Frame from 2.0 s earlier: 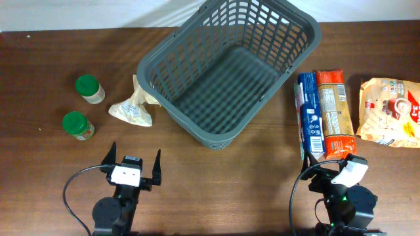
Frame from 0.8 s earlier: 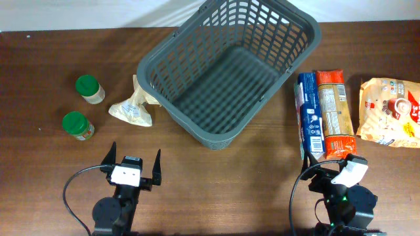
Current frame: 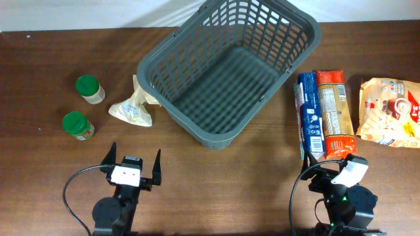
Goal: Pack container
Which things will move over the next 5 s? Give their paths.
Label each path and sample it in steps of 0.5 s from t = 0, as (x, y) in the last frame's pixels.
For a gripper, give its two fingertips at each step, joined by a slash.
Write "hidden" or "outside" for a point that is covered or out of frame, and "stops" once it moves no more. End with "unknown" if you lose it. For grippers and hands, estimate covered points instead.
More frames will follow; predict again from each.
grey plastic basket: (228, 72) (228, 72) (228, 72) (228, 72) (228, 72) (228, 72) (228, 72) (228, 72) (228, 72) (226, 65) (230, 60)
robot's left gripper: (123, 145)/(158, 151) (123, 145)/(158, 150) (125, 147)/(159, 152) (112, 145)/(151, 148) (103, 104)/(145, 106) (117, 106)/(149, 109) (189, 140)/(189, 140) (242, 170)/(242, 170) (254, 163)/(254, 163) (236, 141)/(236, 141) (217, 131)/(217, 131)
robot's right gripper: (308, 152)/(337, 159) (308, 152)/(337, 159) (303, 155)/(332, 161) (316, 149)/(353, 152) (332, 102)/(371, 107) (337, 87)/(355, 90) (329, 61)/(329, 61) (301, 50)/(301, 50) (297, 41)/(297, 41) (293, 49)/(293, 49) (293, 58)/(293, 58)

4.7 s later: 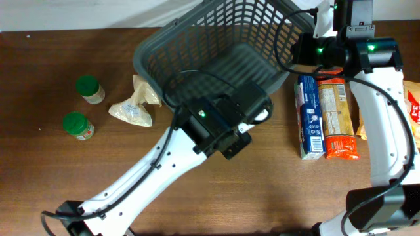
grey plastic basket: (225, 60) (234, 59) (240, 58) (241, 58) (241, 58) (241, 58) (233, 58) stops
robot's left gripper: (228, 134)/(228, 134) (211, 128)/(211, 128) (180, 114)/(180, 114) (141, 108)/(141, 108) (88, 120)/(88, 120) (87, 122)/(87, 122) (87, 124)/(87, 124) (79, 129)/(94, 127) (72, 131)/(101, 126) (73, 135)/(102, 130) (73, 135)/(102, 130)
robot's right gripper: (293, 50)/(293, 50) (293, 67)/(293, 67) (290, 73)/(290, 73) (336, 36)/(336, 36) (350, 51)/(351, 51) (330, 54)/(330, 54) (321, 54)/(321, 54) (374, 71)/(375, 71) (374, 84)/(405, 99) (361, 102)/(392, 112) (378, 116)/(380, 117)

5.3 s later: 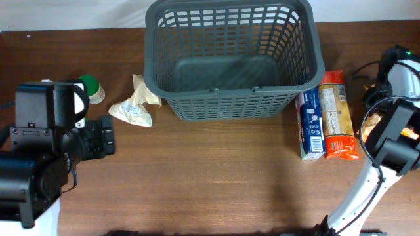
tan and red coffee bag: (391, 113) (387, 66) (337, 37) (259, 37) (265, 42) (256, 66) (238, 73) stops
orange-ended spaghetti packet: (336, 114) (336, 114) (336, 114) (336, 114) (336, 114) (336, 114) (336, 114) (336, 114) (336, 114) (338, 113) (350, 105)
robot's right gripper: (375, 118)/(377, 119) (384, 63)/(387, 64) (326, 24)/(330, 24) (258, 40)/(261, 39) (257, 47)/(260, 47) (245, 65)/(254, 67) (257, 22)/(291, 25) (396, 25)/outside (331, 98)/(360, 109) (329, 118)/(342, 122) (348, 107)/(349, 108)

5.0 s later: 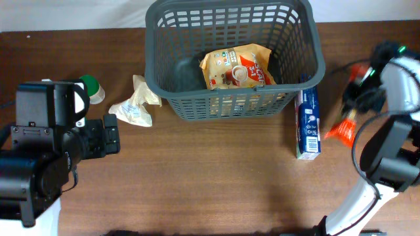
orange-ended spaghetti packet: (350, 105) (329, 36) (235, 26) (235, 36) (232, 56) (231, 60) stops
blue Kleenex tissue multipack: (308, 117) (308, 117) (308, 117) (308, 117) (308, 117) (308, 117) (308, 117) (308, 117) (331, 100) (385, 37) (240, 18)
robot's right gripper: (348, 107)/(349, 108) (316, 20)/(319, 19) (249, 29)/(250, 27) (248, 40)/(248, 39) (244, 57)/(259, 26) (343, 8)/outside (355, 75)/(381, 92) (298, 114)/(320, 122) (308, 123)/(309, 124) (386, 22)/(388, 22) (261, 31)/(263, 28)

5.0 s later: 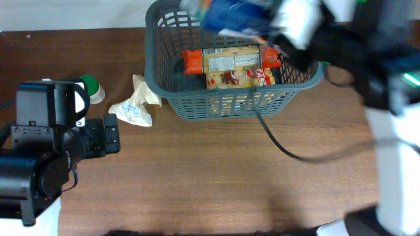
blue Kleenex tissue multipack: (240, 18) (234, 58) (234, 68) (233, 77) stops
crumpled cream pouch: (135, 104) (135, 104) (135, 104) (135, 104) (135, 104) (135, 104) (135, 104) (135, 104) (133, 102) (131, 80) (140, 19)
robot's left gripper: (63, 136)/(112, 128) (63, 136)/(112, 128) (63, 136)/(112, 128) (61, 139)/(111, 132) (60, 132)/(110, 125) (79, 102)/(122, 95) (109, 92)/(138, 95) (124, 95)/(143, 101) (135, 98)/(143, 103) (123, 73)/(123, 73) outside
robot's right gripper: (261, 31)/(263, 28) (243, 61)/(244, 59) (249, 52)/(273, 25) (409, 17)/outside (395, 56)/outside (387, 64)/outside stops

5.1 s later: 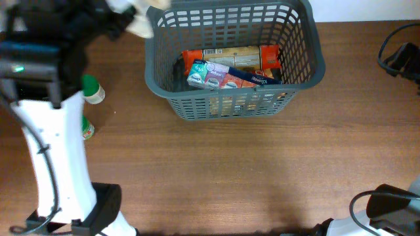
crumpled cream pouch: (142, 11) (194, 25) (246, 38) stops
green-lidded jar with white label: (90, 89) (90, 89) (90, 89) (90, 89) (90, 89) (90, 89) (90, 89) (89, 90) (115, 76) (150, 55) (186, 35)
robot's left gripper: outside (240, 29)/(240, 29) (239, 25)/(250, 56) (109, 2)/(150, 23) (53, 85)/(84, 74) (71, 85)/(99, 76) (83, 99)/(108, 90) (86, 99)/(105, 92) (88, 101)/(104, 95) (72, 64)/(91, 58) (163, 0)/(183, 22)

